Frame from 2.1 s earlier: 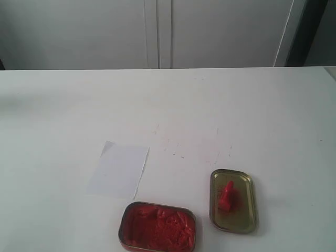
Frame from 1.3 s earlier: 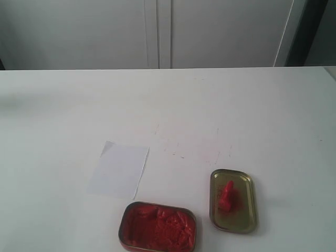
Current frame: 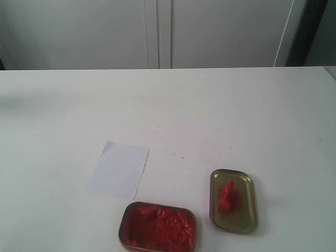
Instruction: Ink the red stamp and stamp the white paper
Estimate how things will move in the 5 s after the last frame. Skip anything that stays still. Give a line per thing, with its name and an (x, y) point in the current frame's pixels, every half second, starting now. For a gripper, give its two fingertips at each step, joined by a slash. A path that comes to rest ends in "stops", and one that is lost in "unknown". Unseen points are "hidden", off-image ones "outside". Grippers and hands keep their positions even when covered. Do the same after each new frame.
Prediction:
robot's right gripper: outside outside outside outside (308, 187)/(308, 187) (249, 181)/(249, 181) (228, 175)/(238, 180) (222, 179)/(241, 188) (219, 185)/(238, 195) (219, 187)/(236, 197) (226, 194)/(232, 197)

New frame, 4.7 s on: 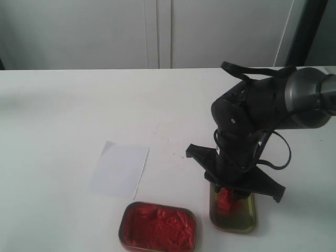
red stamp: (226, 197) (226, 198) (218, 184) (202, 181) (175, 192) (160, 190) hidden hidden hidden hidden hidden
robot's right gripper: (219, 189)/(236, 198) (227, 195)/(234, 198) (220, 176)/(226, 178) (199, 183)/(206, 181) (169, 187)/(175, 183) (152, 194)/(157, 188) (147, 207)/(150, 199) (152, 216)/(153, 208) (153, 227)/(155, 220) (159, 235)/(160, 228) (159, 236)/(160, 228)

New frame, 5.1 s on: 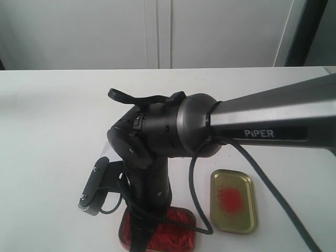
red stamp: hidden hidden hidden hidden hidden hidden hidden hidden (129, 173) (117, 161) (112, 158)
tin of red ink paste: (158, 228) (160, 229) (158, 218) (156, 214) (162, 221) (157, 222) (153, 221) stops
robot's right gripper: (159, 235)/(160, 228) (158, 228)/(159, 220) (155, 212)/(157, 205) (151, 206)/(155, 200) (157, 216)/(161, 210) (153, 216)/(157, 211) (150, 215)/(154, 210) (145, 201)/(149, 196) (130, 177)/(135, 173) (114, 161)/(119, 158) (110, 158)/(115, 155)

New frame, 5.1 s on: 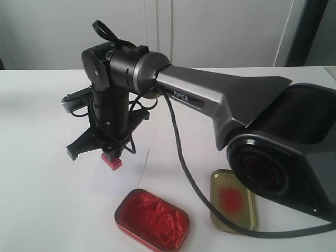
red stamp: (112, 157) (114, 160) (116, 163) (117, 164) (116, 164) (115, 165) (122, 154) (128, 142) (138, 132) (151, 122) (150, 131)
robot's right gripper: (110, 159)/(115, 156) (117, 167)/(122, 164) (116, 173)/(121, 170) (116, 176)/(121, 173) (114, 170)/(119, 167) (113, 167)/(118, 164) (107, 150)/(112, 147) (97, 145)/(103, 144) (135, 132)/(140, 133) (148, 120)/(152, 122) (145, 130)/(149, 132)

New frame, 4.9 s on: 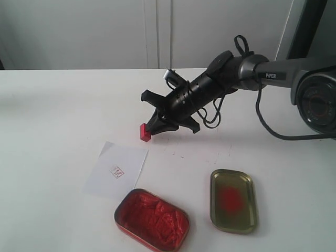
red stamp: (149, 131) (152, 132) (154, 134) (160, 136) stops
robot's right gripper: (145, 130)/(149, 133) (148, 133)/(152, 135) (150, 133)/(155, 136) (168, 122)/(183, 130) (193, 121)/(193, 121) (206, 120)/(206, 120) (214, 118)/(214, 118) (239, 114)/(239, 114) (270, 115)/(270, 115) (322, 135)/(322, 135) (326, 137)/(326, 137)

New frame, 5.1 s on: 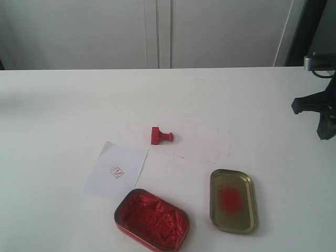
robot's right gripper: (322, 138)/(322, 138) (333, 130)/(333, 130) outside outside outside outside outside outside outside outside outside

